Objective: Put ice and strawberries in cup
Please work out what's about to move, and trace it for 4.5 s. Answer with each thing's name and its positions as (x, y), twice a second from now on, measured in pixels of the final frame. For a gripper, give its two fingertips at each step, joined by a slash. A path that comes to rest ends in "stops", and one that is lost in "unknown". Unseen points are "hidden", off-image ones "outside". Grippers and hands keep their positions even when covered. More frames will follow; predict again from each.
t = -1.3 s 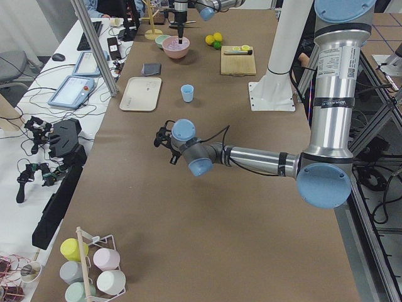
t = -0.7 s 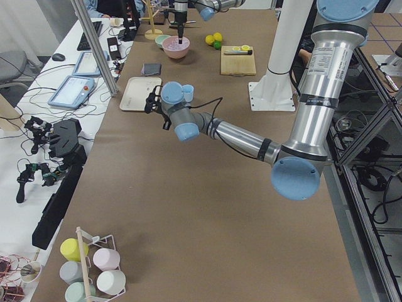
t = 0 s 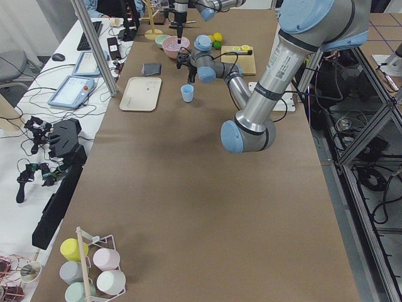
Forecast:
robot's left gripper: (189, 83)/(190, 78) (188, 84)/(189, 79) (187, 87)/(187, 82) (182, 90)/(184, 79) (162, 98)/(167, 87) (143, 136)/(150, 122) (130, 194)/(143, 175) (150, 226)/(161, 203) (159, 240)/(168, 217) (159, 244)/(167, 219)
robot's right gripper: (178, 43)/(178, 39) (177, 43)/(178, 39) (178, 43)/(178, 39) (178, 43)/(178, 39) (178, 40)/(178, 35) (179, 29)/(178, 24) (187, 11)/(187, 5) (198, 1)/outside stops

